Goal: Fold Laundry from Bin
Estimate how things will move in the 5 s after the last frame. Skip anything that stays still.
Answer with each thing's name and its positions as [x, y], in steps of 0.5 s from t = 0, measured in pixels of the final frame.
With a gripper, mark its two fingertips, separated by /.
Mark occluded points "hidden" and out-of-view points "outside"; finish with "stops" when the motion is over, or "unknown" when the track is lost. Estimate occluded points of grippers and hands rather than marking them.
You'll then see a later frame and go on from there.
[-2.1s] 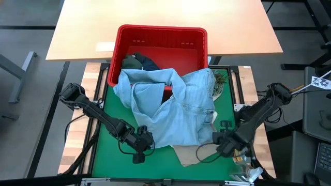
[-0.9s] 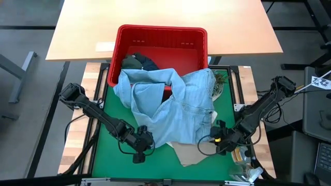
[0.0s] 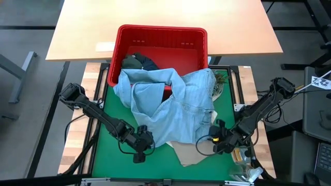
light blue jeans: [170, 105] [170, 104] [171, 110] [173, 115] [174, 118] [175, 119] [175, 118] stops
folded beige garment: [191, 135] [191, 135] [191, 136] [191, 138] [190, 141] stops
robot's left gripper: [151, 149]/[151, 149] [152, 144]/[152, 144] [146, 154]/[146, 154] [147, 158]/[147, 158] [149, 166]/[149, 166] [152, 164]/[152, 164] [152, 163]/[152, 163] [151, 162]/[151, 167] [153, 158]/[153, 161] [143, 128]/[144, 131] [137, 97]/[139, 99]
robot's right gripper: [207, 139]/[208, 136] [209, 132]/[209, 132] [219, 148]/[219, 148] [223, 158]/[223, 158] [225, 162]/[225, 161] [228, 160]/[228, 159] [230, 159]/[229, 158] [230, 158]/[229, 153] [230, 158]/[229, 153] [211, 147]/[211, 142] [198, 139]/[198, 134]

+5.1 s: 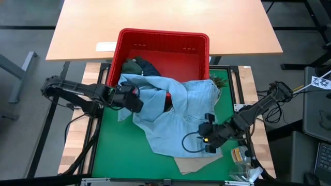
light blue jeans: [174, 115] [174, 115] [174, 115] [175, 112] [176, 105] [175, 103] [175, 102] [175, 100] [174, 99] stops
red plastic bin: [159, 65] [159, 65] [159, 65] [160, 63] [162, 58] stops
dark green garment: [131, 68] [132, 68] [132, 68] [133, 65] [135, 60] stops
dark navy garment: [147, 68] [147, 68] [147, 68] [149, 65] [150, 60] stops
folded beige garment: [190, 143] [190, 143] [190, 143] [190, 141] [190, 135] [190, 132] [190, 132] [190, 130] stops
robot's left gripper: [137, 95]/[140, 97] [134, 96]/[137, 97] [133, 95]/[136, 96] [136, 91]/[137, 92] [144, 85]/[145, 85] [145, 87]/[145, 88] [144, 84]/[144, 84] [144, 94]/[144, 95] [138, 119]/[138, 120] [135, 137]/[135, 137] [139, 137]/[139, 141]
robot's right gripper: [198, 139]/[198, 134] [198, 139]/[198, 134] [197, 139]/[197, 134] [197, 135]/[197, 130] [197, 115]/[198, 111] [195, 110]/[196, 105] [194, 97]/[196, 92] [193, 93]/[195, 89] stops

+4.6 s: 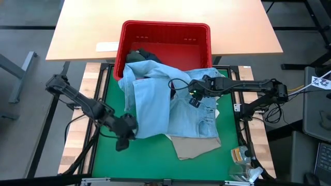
robot's left gripper: [135, 138]/[135, 139] [138, 136]/[138, 140] [140, 119]/[139, 124] [140, 105]/[138, 109] [137, 97]/[135, 101] [141, 97]/[139, 101] [140, 98]/[139, 102] [140, 99]/[139, 103] [142, 99]/[141, 102] [146, 98]/[146, 102] [147, 100]/[147, 100]

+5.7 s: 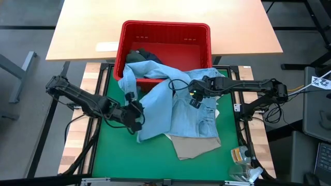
light blue jeans: [173, 102] [171, 103] [172, 104] [172, 104] [172, 104] [172, 104] [172, 104] [170, 106] [164, 112] [159, 116] [158, 116]
robot's left gripper: [146, 110]/[146, 110] [117, 119]/[117, 119] [117, 119]/[117, 119] [118, 119]/[118, 119] [118, 119]/[118, 119] [118, 119]/[118, 119] [118, 119]/[118, 119] [116, 121]/[116, 121] [98, 140]/[98, 140] [60, 153]/[60, 153] [39, 153]/[39, 153]
robot's right gripper: [193, 95]/[195, 91] [197, 96]/[199, 92] [198, 113]/[198, 108] [206, 136]/[206, 131] [209, 138]/[209, 133] [209, 138]/[209, 134] [208, 137]/[208, 134] [213, 134]/[213, 134] [227, 130]/[227, 130] [229, 132]/[229, 132] [229, 132]/[229, 132]

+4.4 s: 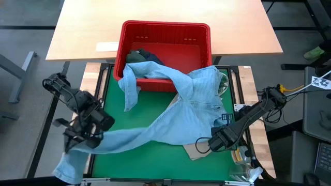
light blue jeans: [160, 116] [158, 116] [159, 115] [160, 115] [161, 115] [161, 115] [163, 112] [164, 109] stops
robot's left gripper: [64, 152]/[64, 152] [44, 154]/[44, 154] [59, 157]/[59, 157] [77, 164]/[77, 164] [79, 163]/[79, 163] [79, 161]/[79, 161] [80, 159]/[80, 159] [81, 152]/[81, 152] [82, 152]/[82, 152] [85, 151]/[85, 151] [85, 151]/[85, 151]
robot's right gripper: [229, 132]/[229, 132] [229, 132]/[229, 132] [229, 132]/[229, 132] [230, 133]/[230, 132] [227, 131]/[226, 127] [210, 123]/[210, 118] [185, 114]/[186, 109] [190, 103]/[191, 99] [186, 114]/[186, 109] [187, 137]/[186, 132] [184, 133]/[183, 128]

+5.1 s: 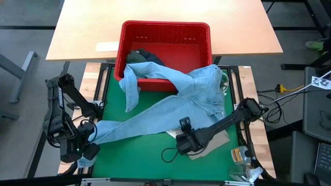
light blue jeans: [164, 108] [164, 111] [163, 114] [165, 118] [168, 117] [164, 120] stops
robot's left gripper: [85, 151]/[85, 151] [85, 151]/[85, 151] [84, 154]/[84, 154] [79, 170]/[79, 170] [89, 158]/[89, 158] [91, 154]/[93, 156] [104, 157]/[106, 159] [109, 162]/[110, 164] [110, 161]/[112, 162] stops
robot's right gripper: [184, 132]/[183, 128] [183, 126]/[183, 125] [184, 130]/[184, 129] [191, 141]/[191, 140] [200, 138]/[200, 138] [202, 138]/[201, 137] [203, 140]/[201, 136] [199, 147]/[196, 140] [165, 152]/[162, 145] [154, 140]/[152, 135] [154, 140]/[152, 135]

